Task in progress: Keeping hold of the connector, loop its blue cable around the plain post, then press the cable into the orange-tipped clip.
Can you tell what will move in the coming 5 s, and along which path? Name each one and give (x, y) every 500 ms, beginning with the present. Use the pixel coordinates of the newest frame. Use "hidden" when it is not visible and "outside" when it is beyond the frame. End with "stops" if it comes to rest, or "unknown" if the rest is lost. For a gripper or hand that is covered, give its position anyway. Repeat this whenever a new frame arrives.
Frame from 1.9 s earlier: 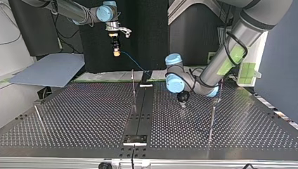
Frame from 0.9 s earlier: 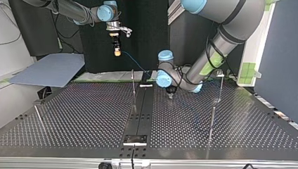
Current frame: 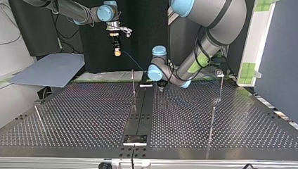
robot's left gripper: (163, 89) (158, 80) (149, 77) (145, 74) (143, 76) (145, 77) (143, 76) (145, 77) (145, 80) (144, 82) (145, 83)
robot's right gripper: (118, 53) (118, 53) (118, 54) (118, 54) (118, 55) (119, 55) (119, 55) (119, 57) (116, 61) (112, 64) (110, 65)

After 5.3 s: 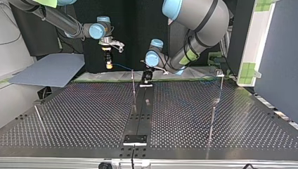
blue cable with connector: (176, 95) (176, 94) (177, 93) (177, 92) (178, 91) (178, 90) stops
robot's left gripper: (146, 82) (147, 81) (150, 82) (150, 83) (151, 84) (152, 84) stops
robot's right gripper: (110, 65) (108, 66) (107, 67) (105, 68) (103, 70) (104, 73) stops

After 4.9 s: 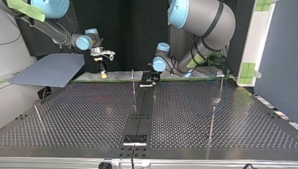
blue cable with connector: (179, 89) (180, 87) (180, 84) (181, 84) (182, 84) (182, 84) (180, 89) (179, 94) (177, 99) (177, 97) (178, 92)
robot's left gripper: (154, 84) (157, 80) (156, 76) (157, 78) (158, 78) (158, 78) (159, 76) (155, 75) (154, 64) (154, 63) (146, 65)
robot's right gripper: (104, 75) (103, 73) (104, 70) (104, 68) (108, 64) (113, 60) (117, 58) (124, 56) (132, 52) (127, 56) (121, 57)

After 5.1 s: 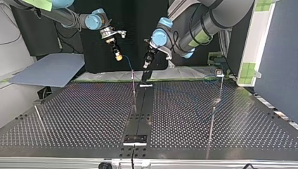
robot's left gripper: (146, 65) (145, 64) (145, 64) (145, 65) (145, 64) (144, 64) (144, 63) (145, 61) (149, 53) (153, 47) (160, 46)
robot's right gripper: (119, 58) (113, 59) (107, 60) (102, 60) (101, 60) (101, 60) (101, 60) (100, 60) stops

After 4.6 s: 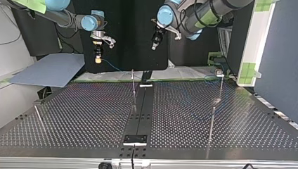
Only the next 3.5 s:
robot's left gripper: (154, 47) (161, 45) stops

